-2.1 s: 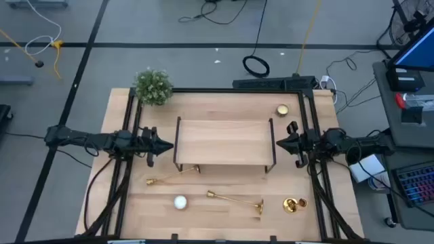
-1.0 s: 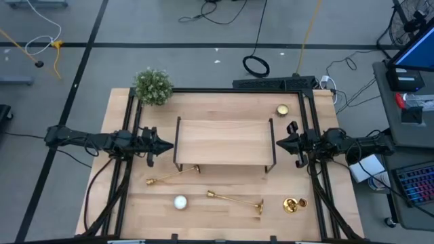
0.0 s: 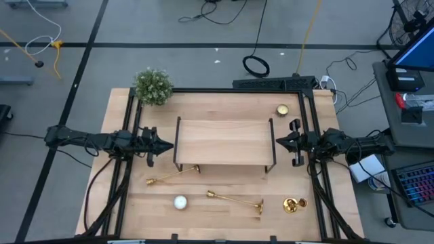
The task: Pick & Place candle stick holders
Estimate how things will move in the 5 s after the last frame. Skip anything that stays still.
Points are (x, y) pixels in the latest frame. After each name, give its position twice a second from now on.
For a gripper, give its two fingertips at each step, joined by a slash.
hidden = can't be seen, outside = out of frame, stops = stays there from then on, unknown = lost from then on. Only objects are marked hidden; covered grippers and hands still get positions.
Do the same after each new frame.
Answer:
robot's left gripper: (174, 146)/(174, 147) (174, 146)/(174, 147) (172, 136)/(172, 137) (145, 121)/(143, 122) (140, 135)/(138, 135) (155, 145)/(153, 146) (156, 137)/(154, 138) (160, 137)/(158, 138) (164, 139)/(162, 141) (172, 141)/(170, 142) (180, 137)/(179, 138)
robot's right gripper: (274, 142)/(274, 141) (278, 139)/(278, 139) (282, 118)/(282, 118) (289, 109)/(289, 109) (291, 108)/(291, 108) (300, 105)/(299, 105) (298, 105)/(298, 105) (283, 110)/(283, 110) (280, 102)/(282, 99) (285, 91)/(295, 89) (273, 102)/(284, 100)

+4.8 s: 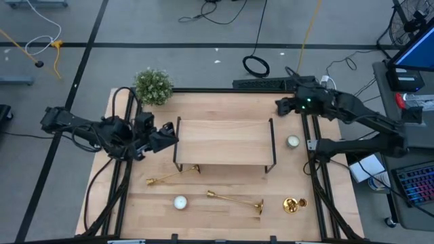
robot's left gripper: (180, 139)/(178, 140) (181, 140)/(180, 141) (183, 142)/(182, 143) (184, 145)/(182, 146) (184, 146)/(183, 147) (184, 147)/(183, 148) (185, 150)/(184, 151) stops
robot's right gripper: (275, 102)/(285, 99) (280, 105)/(291, 104) (277, 107)/(290, 106) (281, 104)/(293, 103) (273, 111)/(285, 109) (256, 107)/(265, 110) (254, 90)/(261, 95) (250, 76)/(253, 79) (256, 93)/(263, 95) (282, 101)/(294, 101) (279, 104)/(292, 102)

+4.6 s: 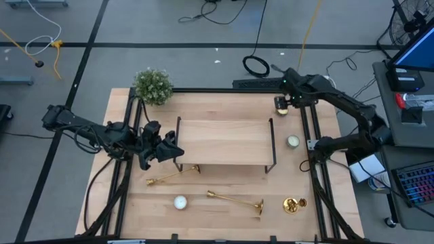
robot's right gripper: (283, 107)/(296, 105) (279, 105)/(292, 104) (277, 108)/(292, 105) (279, 112)/(293, 110) (279, 110)/(293, 110) (276, 109)/(290, 109) (275, 112)/(289, 112) stops

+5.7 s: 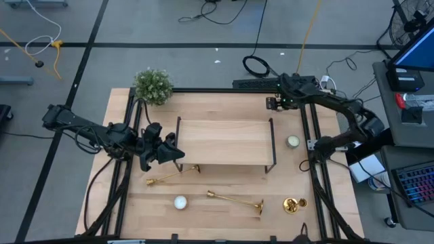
patterned glass candle holder with yellow candle: (280, 106) (278, 100) (267, 102) (255, 113) (250, 125) (248, 132) (246, 137) (243, 143) (243, 144) (243, 142) hidden
robot's left gripper: (185, 155)/(184, 156) (186, 152)/(185, 153) (187, 147)/(186, 147) (186, 141)/(185, 142) (189, 142)/(185, 150) (209, 136)/(213, 151) (221, 133)/(225, 148) (234, 131)/(241, 152) (236, 134)/(244, 156) (237, 130)/(244, 151) (239, 130)/(245, 150)
robot's right gripper: (273, 106)/(284, 106) (272, 99)/(282, 100) (262, 103)/(267, 105) (251, 112)/(253, 114) (248, 125)/(249, 127) (247, 136)/(248, 137) (244, 139)/(246, 139) (240, 146)/(243, 145) stops

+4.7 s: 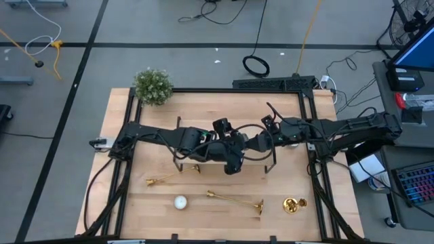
patterned glass candle holder with yellow candle: (243, 142) hidden hidden hidden hidden hidden hidden hidden (228, 131) (213, 127) (203, 135)
robot's left gripper: (238, 131)/(244, 152) (240, 131)/(246, 152) (244, 131)/(249, 151) (243, 129)/(250, 149) (244, 132)/(248, 147) (244, 132)/(248, 147) (242, 133)/(247, 148) (237, 136)/(243, 150) (228, 125)/(238, 137) (206, 114)/(220, 125) (198, 128)/(213, 136)
robot's right gripper: (241, 144)/(245, 142) (241, 143)/(245, 141) (241, 143)/(245, 142) (241, 143)/(245, 141) (241, 143)/(245, 141) (241, 144)/(245, 142) (240, 144)/(245, 142) (241, 143)/(246, 141) (249, 138)/(251, 136) stops

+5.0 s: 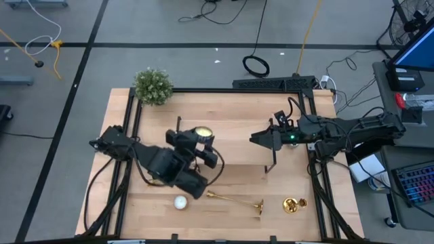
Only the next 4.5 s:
patterned glass candle holder with yellow candle: (203, 135) (197, 148) (192, 151) (193, 150) (196, 151) stops
robot's left gripper: (198, 128)/(213, 136) (192, 147)/(206, 152) (185, 144)/(198, 149) (189, 145)/(202, 150) (194, 148)/(207, 154) (193, 147)/(207, 154) (197, 149)/(209, 154) (197, 141)/(208, 147) (194, 141)/(209, 148) (192, 131)/(206, 138)

